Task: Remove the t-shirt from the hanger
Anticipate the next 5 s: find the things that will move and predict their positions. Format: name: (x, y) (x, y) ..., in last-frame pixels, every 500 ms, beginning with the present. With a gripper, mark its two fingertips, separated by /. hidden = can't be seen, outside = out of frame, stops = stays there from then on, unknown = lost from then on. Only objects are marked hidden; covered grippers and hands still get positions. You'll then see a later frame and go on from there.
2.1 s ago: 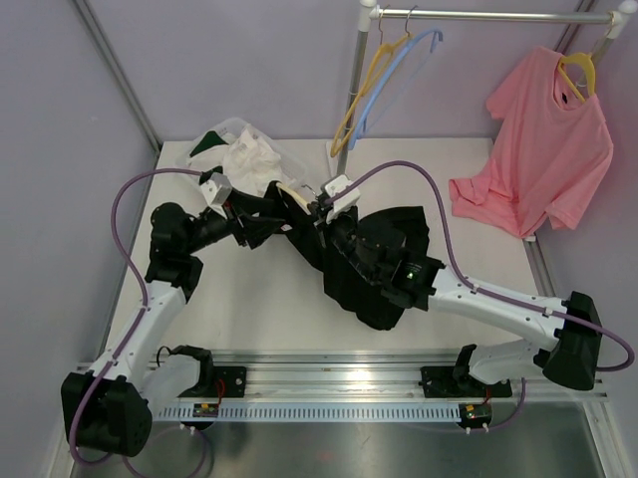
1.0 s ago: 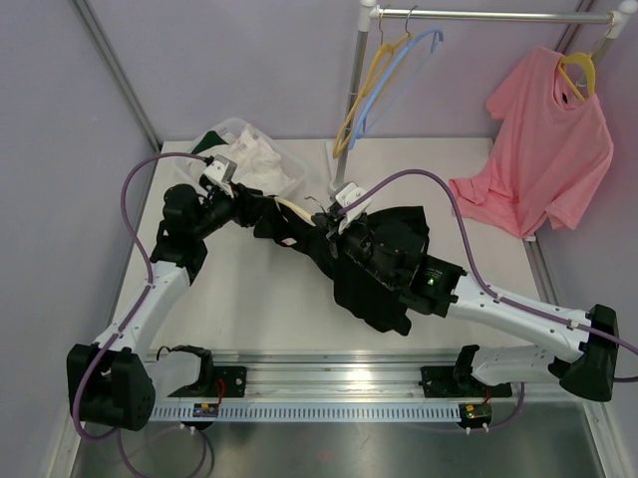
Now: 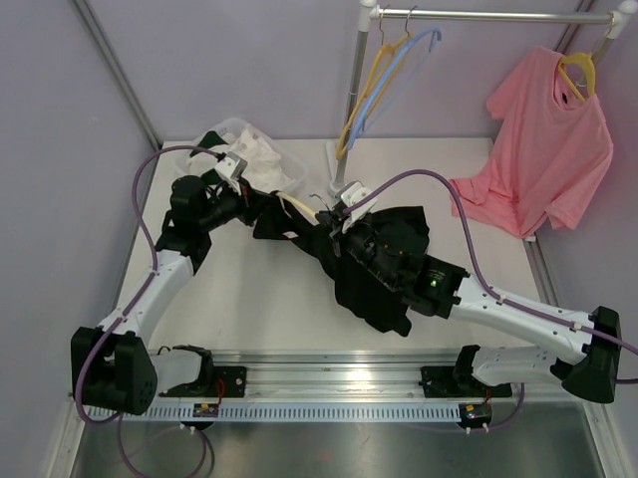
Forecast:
black t-shirt: (351, 256) (357, 261) (352, 257) (351, 255) (353, 256) (354, 255) (355, 254) (359, 254) (352, 268) (351, 278) (353, 277)
cream hanger: (335, 245) (354, 255) (347, 244) (333, 231) (325, 223) (317, 218) (310, 216) (308, 213) (314, 205) (320, 190) (355, 202)
robot's left gripper: (275, 197)/(275, 197) (274, 196)/(274, 196) (279, 197)/(279, 197) (273, 201)/(288, 222) (293, 232)/(305, 273) (308, 235)/(323, 273) (310, 234)/(323, 265) (321, 264)/(321, 264) (331, 307)/(331, 307) (337, 323)/(337, 323) (338, 304)/(336, 317)
robot's right gripper: (319, 213)/(319, 213) (344, 231)/(344, 231) (346, 219)/(346, 219) (342, 199)/(342, 199) (329, 184)/(329, 184) (318, 180)/(318, 180) (310, 179)/(310, 179) (307, 178)/(307, 178) (309, 154)/(309, 154) (313, 150)/(313, 150) (345, 157)/(345, 157)

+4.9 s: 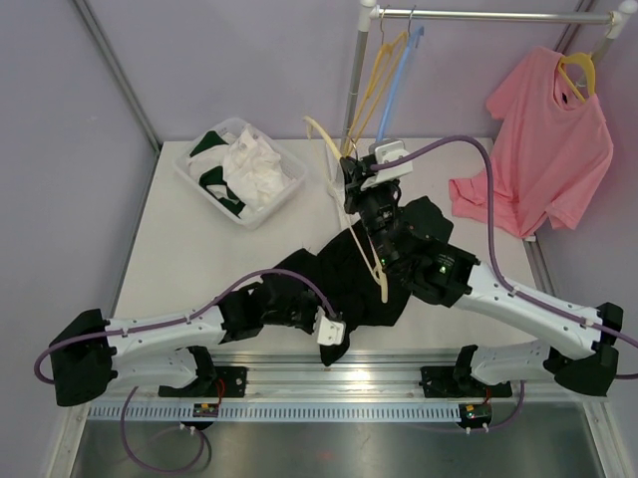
black t-shirt: (353, 277) (352, 279) (354, 279) (356, 270) (332, 251) (335, 257) (337, 261) (338, 261) (339, 262) stops
cream hanger: (351, 201) (391, 213) (392, 222) (398, 223) (396, 223) (394, 224) (392, 225) (393, 226) (400, 228) (405, 230) (410, 232)
robot's left gripper: (338, 303)/(336, 317) (347, 288)/(342, 325) (345, 305)/(345, 307) (322, 246)/(322, 246) (284, 212)/(284, 212) (329, 254)/(330, 255) (342, 243)/(353, 272) (352, 247)/(366, 274) (348, 262)/(366, 287) (350, 267)/(363, 286) (358, 275)/(358, 275)
robot's right gripper: (345, 157)/(345, 157) (391, 170)/(391, 170) (391, 177)/(391, 177) (399, 179)/(399, 179) (397, 180)/(397, 180) (391, 181)/(391, 181) (391, 181)/(391, 181) (388, 181)/(388, 181) (403, 183)/(403, 183) (400, 185)/(400, 185) (413, 190)/(413, 190)

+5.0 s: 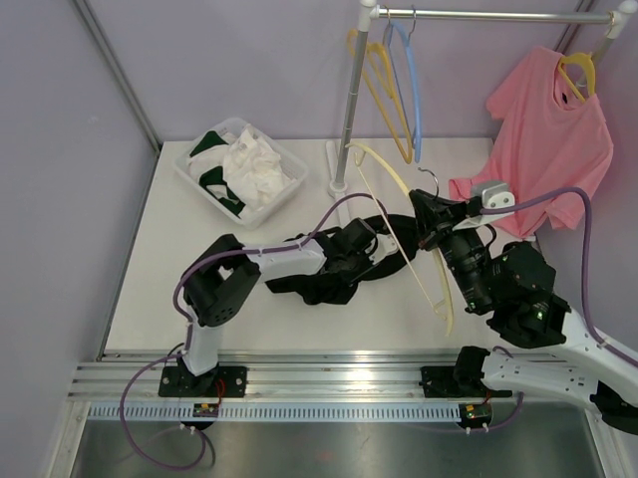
black t-shirt: (343, 262) (324, 252) (262, 213) (210, 153) (212, 147) (229, 175) (233, 181) stops
cream hanger: (411, 232) (414, 234) (413, 234) (407, 237) (408, 235) (409, 234) (412, 234) (411, 235) (399, 240) (388, 242) (408, 255)
robot's left gripper: (357, 274)/(357, 275) (323, 221)/(323, 221) (255, 156)/(255, 157) (171, 60)/(171, 60) (191, 70)/(192, 70) (217, 143)/(217, 143) (237, 185)/(237, 185) (224, 190)/(252, 191) (195, 162)/(231, 162) (220, 183)/(251, 186) (240, 197)/(266, 205)
robot's right gripper: (414, 190)/(414, 190) (420, 192)/(420, 192) (418, 192)/(418, 192) (404, 194)/(404, 194) (408, 193)/(408, 193) (411, 193)/(411, 193) (411, 193)/(411, 193) (414, 193)/(414, 193) (392, 197)/(392, 197) (376, 199)/(376, 199) (404, 203)/(404, 203)

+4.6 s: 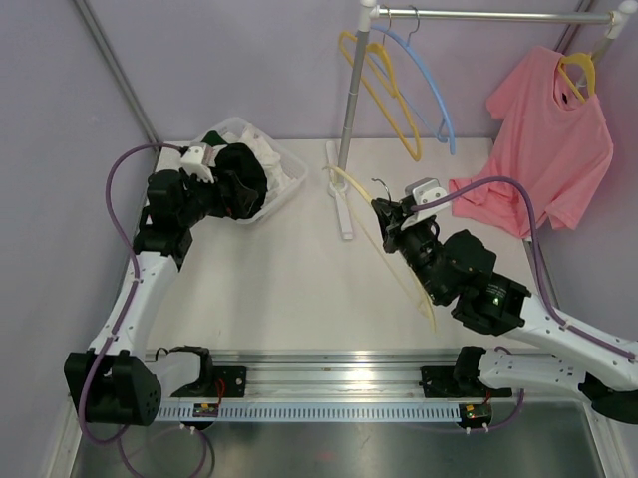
cream hanger: (387, 242) (412, 257) (437, 272) (460, 263) (472, 229) (474, 191) (466, 176) (461, 168) (466, 144) (464, 113) (453, 92)
robot's left gripper: (226, 189)/(256, 192) (240, 197)/(266, 204) (232, 197)/(260, 198) (225, 194)/(255, 195) (225, 191)/(255, 194) (227, 190)/(257, 195) (228, 190)/(258, 196) (231, 191)/(260, 199) (236, 190)/(263, 201) (237, 191)/(264, 203) (242, 193)/(268, 206)
robot's right gripper: (376, 199)/(376, 199) (411, 205)/(411, 205) (449, 224)/(449, 224) (479, 218)/(479, 218) (505, 188)/(505, 188) (508, 130)/(508, 130) (468, 118)/(468, 118) (462, 110)/(462, 110) (480, 87)/(480, 87) (473, 61)/(473, 61) (453, 42)/(453, 42)

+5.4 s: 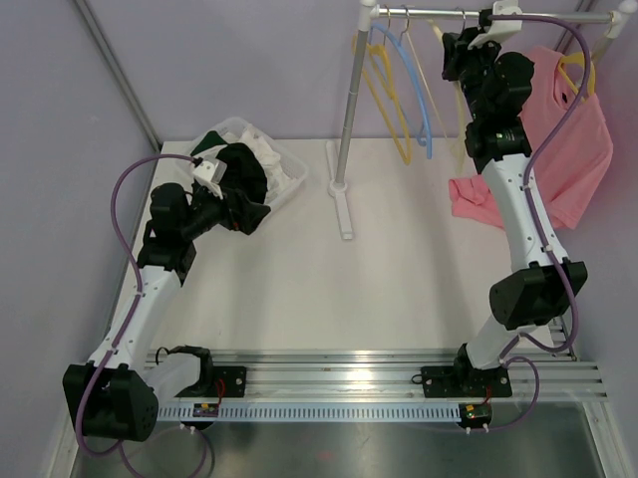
cream hanger: (446, 84) (436, 76) (438, 76) (434, 79) (443, 84) (439, 84) (435, 83) stops
robot's left gripper: (243, 193)/(269, 206) (244, 194)/(270, 208) (246, 195)/(272, 209) (247, 195)/(273, 210) (248, 197)/(274, 213) (248, 198)/(275, 213) (249, 198)/(275, 214) stops
robot's right gripper: (448, 35)/(448, 35) (439, 25)/(439, 25) (434, 26)/(434, 26) (425, 38)/(425, 38) (422, 46)/(429, 45) (425, 49)/(465, 46) (471, 42)/(515, 51) (545, 46)/(589, 70) (553, 75)/(597, 91) (557, 74)/(600, 88) (567, 79)/(602, 90)

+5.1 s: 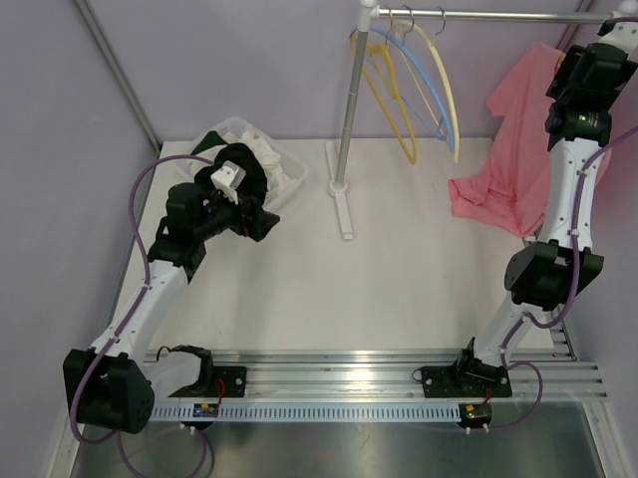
cream hanger: (432, 83) (435, 84) (436, 84) (434, 85) (445, 84) (445, 84) (441, 84) (445, 85) (436, 84) (445, 85) (443, 85)
pink t-shirt: (535, 150) (519, 138) (512, 136) (498, 129) (472, 134) (467, 135) (468, 134) (472, 134) (473, 134) (466, 132) (454, 120)
yellow hanger with gold hook: (574, 76) (573, 70) (565, 69) (537, 68) (487, 73) (476, 73) (479, 73) (480, 73) (480, 73) (480, 72) (470, 62)
robot's right gripper: (570, 83)/(602, 93) (575, 91)/(578, 91) (561, 87)/(562, 88) (543, 85)/(544, 85) (497, 92)/(497, 92) (487, 93)/(497, 91) (486, 87)/(508, 84) (492, 64)/(513, 62) (488, 63)/(503, 63) (493, 62)/(493, 62) (483, 52)/(483, 52)

